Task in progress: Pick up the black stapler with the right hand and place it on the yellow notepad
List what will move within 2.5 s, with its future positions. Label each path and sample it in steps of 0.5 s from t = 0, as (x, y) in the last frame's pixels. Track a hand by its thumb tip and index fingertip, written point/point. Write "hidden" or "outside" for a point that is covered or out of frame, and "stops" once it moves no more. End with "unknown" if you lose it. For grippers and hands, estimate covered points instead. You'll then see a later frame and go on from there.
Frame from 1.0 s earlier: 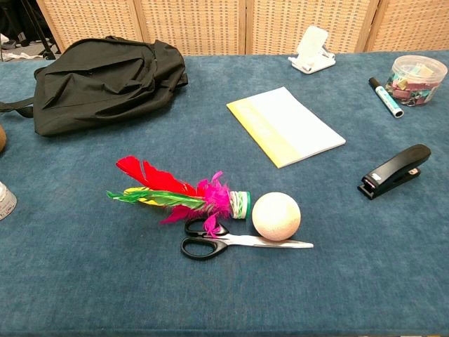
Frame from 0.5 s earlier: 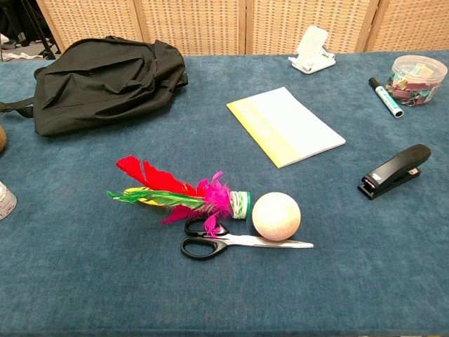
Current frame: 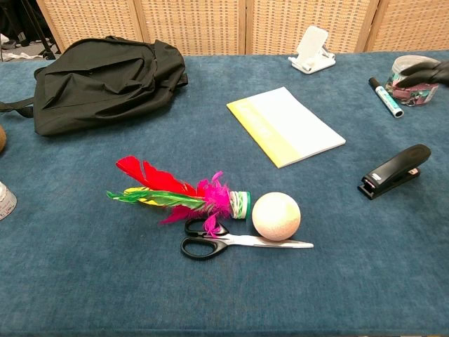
black stapler: (394, 171) (394, 171) (370, 132) (322, 91) (286, 104) (286, 119)
right robot hand: (448, 130)/(396, 85) (405, 196)/(353, 148) (370, 139)/(354, 130) (320, 97)/(308, 87) (285, 114)/(264, 84) (288, 134)/(252, 75)

